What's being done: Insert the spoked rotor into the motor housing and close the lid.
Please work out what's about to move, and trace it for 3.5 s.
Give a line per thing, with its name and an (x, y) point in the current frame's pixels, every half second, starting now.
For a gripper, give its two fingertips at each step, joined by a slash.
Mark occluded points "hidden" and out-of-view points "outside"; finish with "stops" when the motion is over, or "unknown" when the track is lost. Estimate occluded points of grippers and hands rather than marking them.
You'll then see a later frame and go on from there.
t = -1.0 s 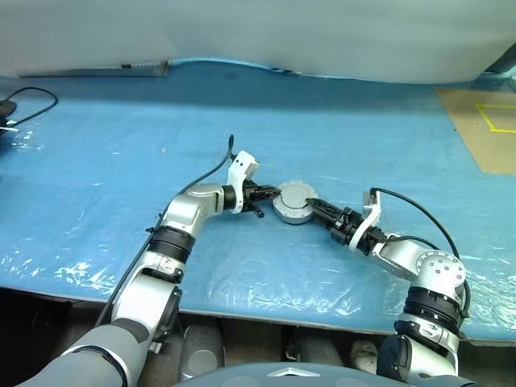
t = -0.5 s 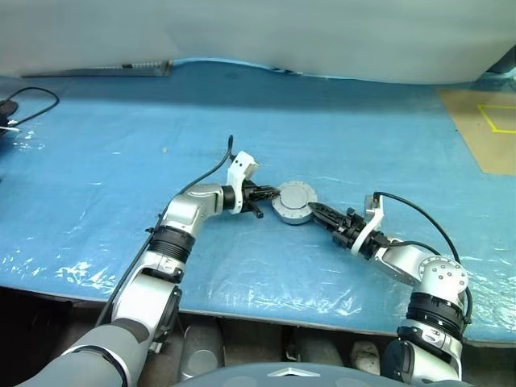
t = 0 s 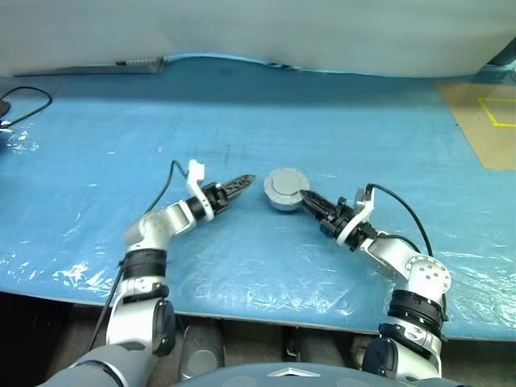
round grey motor housing: (286, 189) (271, 184) (256, 179) (244, 174) (240, 164) (236, 159) (230, 162) (221, 168)
left gripper: (256, 176)/(250, 184) (250, 171)/(245, 183) (245, 167)/(241, 183) (240, 164)/(237, 182) (237, 153)/(233, 170) (236, 148)/(230, 164) (231, 158)/(225, 170) (222, 178)/(215, 186)
right gripper: (299, 191)/(299, 204) (285, 186)/(286, 199) (270, 181)/(272, 193) (258, 177)/(260, 189) (257, 179)/(274, 177) (258, 188)/(284, 172) (257, 196)/(282, 179) (256, 205)/(281, 185)

